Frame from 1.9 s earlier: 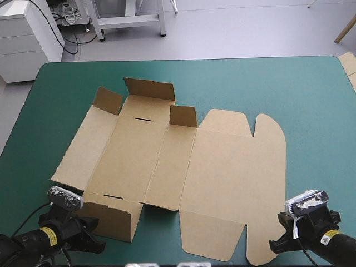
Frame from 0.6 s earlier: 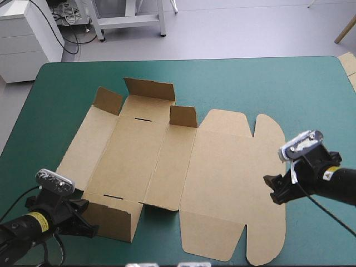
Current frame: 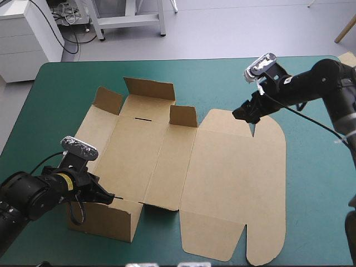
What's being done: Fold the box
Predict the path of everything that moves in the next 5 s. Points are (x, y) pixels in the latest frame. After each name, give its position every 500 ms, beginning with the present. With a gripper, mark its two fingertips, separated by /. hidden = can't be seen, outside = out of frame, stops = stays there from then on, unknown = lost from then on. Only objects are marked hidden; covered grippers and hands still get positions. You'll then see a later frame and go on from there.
brown cardboard box: (179, 169) (179, 169) (179, 169) (179, 169) (179, 167) (179, 160) (178, 163) (180, 167) (182, 171) (184, 174) (184, 174)
right gripper: (238, 117)/(233, 113) (202, 109)/(198, 105) (192, 118)/(187, 114) (186, 126)/(179, 120) (185, 128)/(178, 118) (185, 129)/(179, 114) (189, 132)/(178, 116) (189, 132)/(176, 120) (189, 132)/(174, 124) (194, 120)/(183, 115) (211, 103)/(215, 97)

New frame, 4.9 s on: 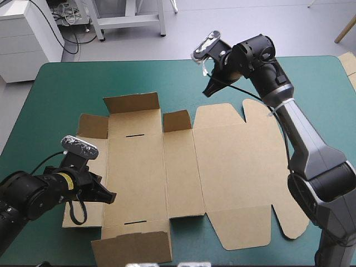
left gripper: (115, 195)/(102, 177) (114, 193)/(102, 174) (114, 190)/(101, 171) (118, 183)/(105, 165) (120, 168)/(108, 152) (76, 153)/(70, 140) (36, 140)/(35, 129) (31, 141)/(28, 130) (44, 149)/(40, 147) (63, 172)/(55, 173) (79, 186)/(65, 186)
right gripper: (205, 95)/(209, 89) (225, 122)/(229, 116) (244, 149)/(249, 143) (262, 176)/(270, 165) (274, 198)/(288, 177) (276, 201)/(290, 178) (278, 203)/(292, 179) stops

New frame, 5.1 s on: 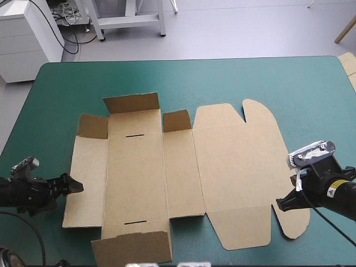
brown cardboard box: (184, 174) (184, 174) (184, 174) (185, 174) (185, 174) (193, 173) (197, 168) (193, 178) (183, 181) (182, 183) (176, 186)
left gripper: (83, 188)/(67, 188) (103, 192)/(83, 192) (101, 192)/(86, 191) (98, 193)/(89, 191) (96, 194)/(92, 190) (106, 176)/(103, 174) (121, 149)/(118, 144) (136, 148)/(134, 141) (138, 148)/(141, 135) (138, 152)/(145, 118) (137, 155)/(147, 120)
right gripper: (278, 204)/(291, 179) (277, 205)/(291, 179) (277, 205)/(291, 178) (277, 204)/(291, 178) (277, 204)/(291, 178) (278, 203)/(292, 177) (283, 197)/(299, 170) (292, 184)/(310, 153) (293, 182)/(311, 151) (293, 181)/(311, 150) (290, 168)/(307, 139)

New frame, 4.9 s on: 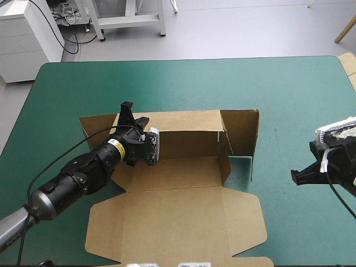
brown cardboard box: (176, 186) (175, 187) (173, 187) (173, 186) (172, 186) (170, 188) (169, 189) (168, 189) (168, 189) (166, 189) (165, 189)
right gripper: (293, 175)/(311, 145) (276, 121)/(282, 101) (251, 78)/(252, 67) (229, 80)/(232, 74) (222, 94)/(226, 94) (226, 108)/(229, 111) (228, 129)/(230, 129) (223, 149)/(226, 146) (215, 164)/(215, 158) (208, 176)/(205, 161) (208, 173)/(211, 158)

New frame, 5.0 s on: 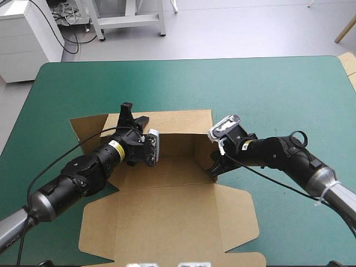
brown cardboard box: (165, 189) (163, 191) (163, 191) (163, 191) (164, 191) (170, 191) (182, 190) (192, 189) (197, 185) (198, 181) (195, 179)
left gripper: (139, 156)/(147, 120) (156, 160)/(166, 120) (171, 181)/(181, 146) (144, 193)/(141, 147) (101, 172)/(86, 140) (80, 156)/(61, 137) (76, 151)/(57, 134) (73, 146)/(53, 132) (73, 143)/(53, 128) (73, 141)/(53, 124) (73, 141)/(54, 124)
right gripper: (207, 172)/(211, 157) (206, 172)/(210, 157) (206, 172)/(211, 158) (207, 172)/(211, 158) (207, 172)/(211, 158) (213, 172)/(218, 159) (222, 170)/(230, 162) (230, 166)/(240, 161) (225, 143)/(238, 142) (223, 119)/(236, 122) (227, 99)/(238, 104)

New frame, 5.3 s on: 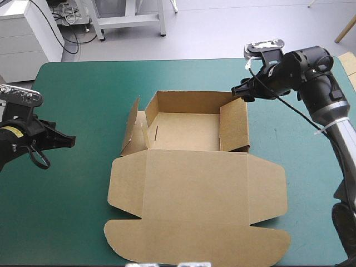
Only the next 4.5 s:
brown cardboard box: (195, 179) (195, 179) (202, 181) (210, 184) (225, 181) (241, 169) (247, 163) (238, 160) (229, 156) (221, 151)
left gripper: (75, 141)/(56, 125) (77, 139)/(59, 124) (78, 138)/(59, 123) (78, 138)/(60, 123) (78, 138)/(60, 123) (91, 140)/(77, 131) (94, 134)/(87, 130) (112, 137)/(108, 135) (121, 138)/(117, 137) (126, 139)/(123, 137)
right gripper: (233, 92)/(245, 97) (223, 118)/(235, 126) (222, 119)/(236, 126) (221, 120)/(238, 126) (231, 116)/(249, 116) (259, 108)/(272, 106) (274, 106)/(286, 103) (272, 103)/(283, 100) (269, 101)/(278, 96) (267, 98)/(274, 91)

